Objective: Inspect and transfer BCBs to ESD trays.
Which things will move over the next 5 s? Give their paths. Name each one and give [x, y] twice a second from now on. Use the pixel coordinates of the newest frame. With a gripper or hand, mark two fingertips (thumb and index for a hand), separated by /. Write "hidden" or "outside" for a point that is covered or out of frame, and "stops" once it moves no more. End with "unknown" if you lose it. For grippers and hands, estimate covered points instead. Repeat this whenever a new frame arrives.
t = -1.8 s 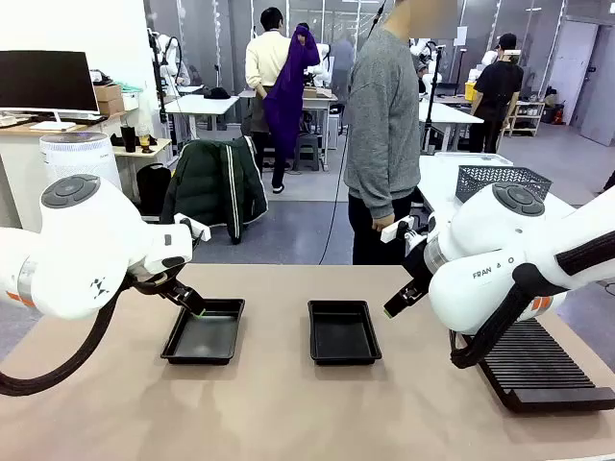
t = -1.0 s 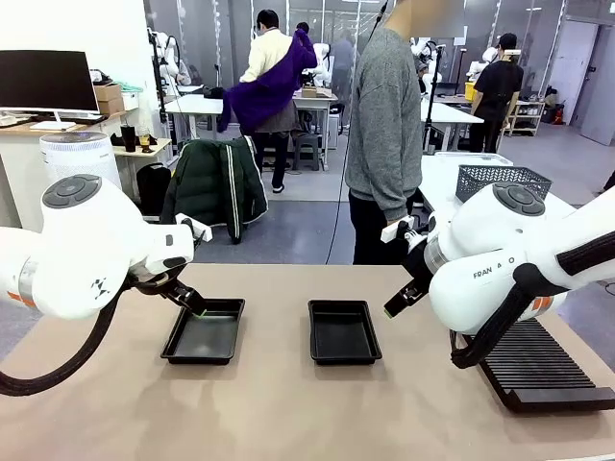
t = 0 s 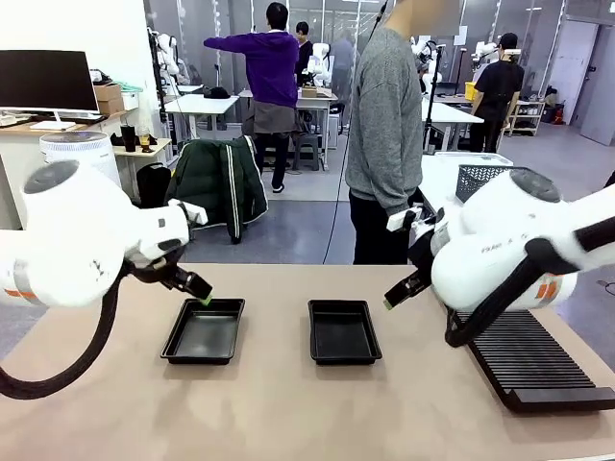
green circuit board: hidden hidden hidden hidden hidden [509, 166] [490, 147] [473, 137] [469, 136] [464, 131] [466, 127]
hand on the left: [411, 217]/[406, 227] [435, 188]/[429, 198] [471, 169]/[467, 179] [504, 176]/[506, 184] [502, 184]/[509, 191] [510, 171]/[519, 173] [501, 138]/[502, 145] [480, 129]/[481, 137] [477, 127]/[479, 134] [463, 132]/[469, 141] [463, 127]/[473, 136]
robot's left gripper: [206, 301]/[174, 286] [184, 253]/[155, 254] [147, 219]/[137, 239] [94, 181]/[106, 218] [63, 181]/[79, 223] [55, 187]/[71, 229] stops
robot's right gripper: [417, 288]/[388, 304] [448, 256]/[420, 264] [478, 255]/[460, 248] [510, 256]/[510, 230] [537, 252]/[550, 214] [550, 248]/[564, 208] [553, 251]/[566, 211] [551, 252]/[565, 212] [557, 259]/[567, 214] stops

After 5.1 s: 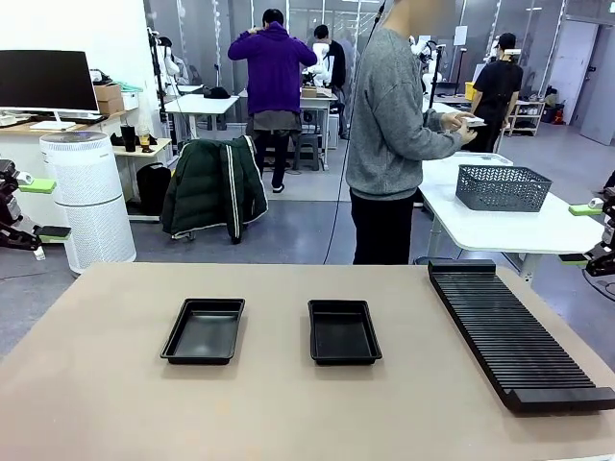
green circuit board: [467, 126] [474, 129] [482, 132] [489, 134] [487, 140] [485, 143] [486, 141] [488, 137] [489, 132] stops
hand on the left: [465, 124]/[477, 134] [473, 127]/[483, 136] [481, 130]/[490, 139] [489, 133]/[497, 141] [489, 135]/[497, 141] [490, 136]/[498, 139] [491, 135]/[500, 136] [494, 133]/[502, 132] [497, 131]/[504, 127] [495, 129]/[503, 129] [491, 126]/[500, 135]

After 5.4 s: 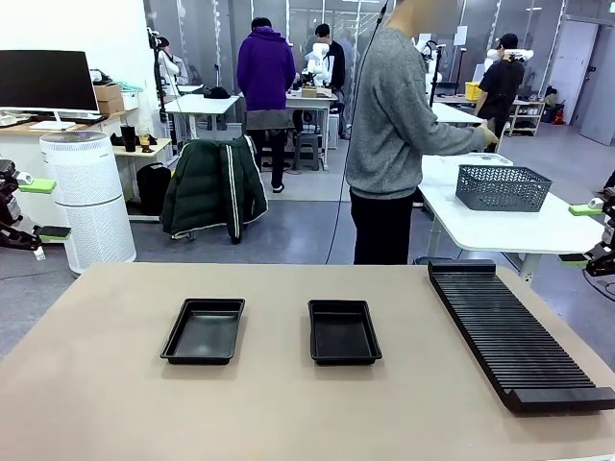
green circuit board: [489, 130] [448, 154] [406, 178] [442, 193] [506, 258] [507, 311] stops
hand on the left: [487, 124]/[498, 140] [444, 148]/[451, 165] [401, 172]/[405, 189] [372, 180]/[376, 204] [335, 219]/[341, 229] [331, 220]/[339, 230] [327, 222]/[334, 233] [306, 237]/[304, 243] [305, 243]/[301, 249] [332, 242]/[327, 249] [381, 232]/[375, 238]
hand on the right: outside outside [404, 163]/[407, 170] [448, 181]/[451, 188] [511, 242]/[514, 250] [510, 296]/[516, 304] [513, 292]/[524, 303] [443, 250]/[450, 256] [415, 232]/[421, 237] [408, 217]/[411, 223] outside
robot's right gripper: [559, 259]/[568, 214] [559, 259]/[568, 214] [559, 259]/[568, 214] [559, 259]/[568, 214] [559, 259]/[568, 214] [559, 259]/[568, 214] [559, 259]/[568, 214] [559, 259]/[568, 214] [559, 259]/[568, 214] [558, 257]/[566, 212] [550, 249]/[545, 217]

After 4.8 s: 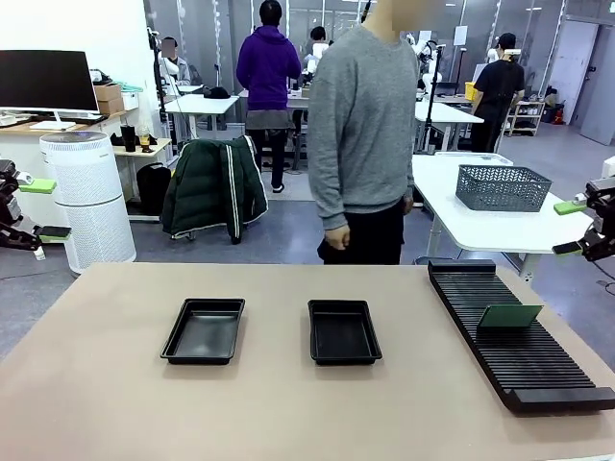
green circuit board: hidden hidden hidden hidden hidden hidden [510, 175] [500, 161] [490, 147] [490, 147] [482, 147]
hand on the left: [348, 242]/[342, 249] [425, 199]/[423, 207] [483, 159]/[482, 169] [503, 167]/[502, 175] [496, 180]/[502, 187] [502, 180]/[510, 185] [512, 171]/[523, 170] [503, 157]/[511, 159] [493, 142]/[499, 147] [504, 138]/[503, 149] [477, 152]/[481, 160]
hand on the right: [405, 208]/[406, 214] outside outside outside outside outside outside outside [486, 137]/[494, 137] [477, 136]/[485, 135] [477, 141]/[495, 140]
robot's right gripper: [553, 251]/[553, 213] [550, 252]/[541, 230] [550, 259]/[550, 263] [547, 261]/[564, 283] [549, 258]/[577, 284] [550, 259]/[579, 286] [540, 263]/[565, 293] [520, 275]/[543, 306] [514, 280]/[535, 312] [510, 283]/[530, 316] [512, 290]/[531, 323]

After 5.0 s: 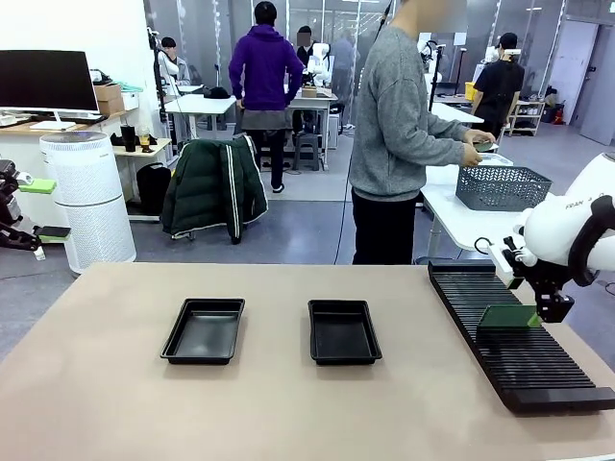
green circuit board: [509, 316] [509, 316] [509, 316] [509, 316] [509, 316] [509, 317] [509, 317] [509, 317] [509, 316] [512, 304] [521, 293]
hand on the left: [477, 152]/[481, 160] [476, 148]/[481, 156] [483, 146]/[486, 152] [495, 146]/[497, 152] [504, 145]/[504, 152] [503, 146]/[503, 153] [501, 146]/[501, 153] stops
hand on the right: [477, 141]/[495, 140] [476, 141]/[497, 139] outside outside outside outside outside outside [475, 134]/[483, 135] [476, 134]/[485, 136] outside
robot's right gripper: [512, 290]/[531, 323] [512, 296]/[527, 327] [507, 302]/[518, 325] [510, 310]/[516, 324] [511, 312]/[514, 318] [512, 312]/[513, 314] [512, 312]/[512, 313] [512, 312]/[512, 313] [513, 310]/[513, 311] [516, 297]/[516, 298] [526, 284]/[527, 285]

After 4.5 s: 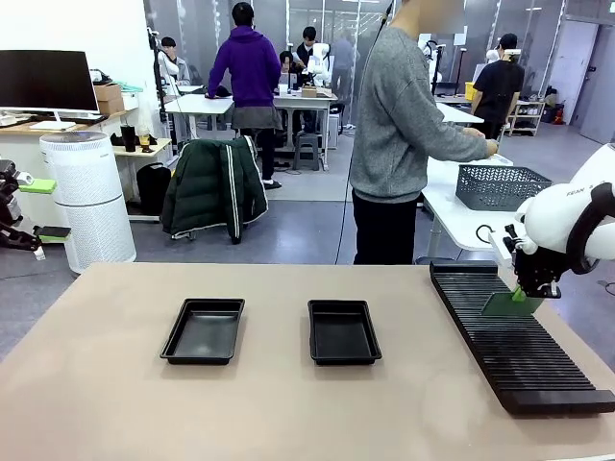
green circuit board: [512, 304] [521, 293] [531, 282] [539, 268] [546, 256] [549, 256] [551, 256] [550, 256] [549, 256] [547, 266] [569, 311]
green circuit board: hidden hidden hidden hidden [482, 137] [483, 133] [484, 129] [487, 137] [491, 163] [509, 217] [513, 291]
hand on the left: [496, 143]/[497, 150] [498, 142]/[500, 149] [501, 141]/[503, 148] [495, 142]/[498, 149] [475, 145]/[479, 154] [455, 150]/[459, 160] [437, 156]/[440, 165] [410, 169]/[413, 178] [361, 194]/[365, 202] [327, 212]/[333, 217] [319, 218]/[326, 224]
hand on the right: [476, 134]/[485, 136] outside outside outside [467, 135]/[472, 139] [471, 133]/[473, 138] [478, 127]/[476, 133] [490, 127]/[488, 133] [496, 151]/[501, 156] [509, 199]/[515, 206] [513, 272]/[517, 281]
robot's right gripper: [516, 297]/[516, 298] [526, 284]/[527, 285] [533, 273]/[533, 273] [540, 259]/[540, 259] [547, 246]/[547, 247] [550, 247]/[550, 247] [550, 247]/[551, 248] [550, 247]/[551, 248] [550, 247]/[551, 248] [538, 251]/[539, 252] [576, 300]/[576, 300]

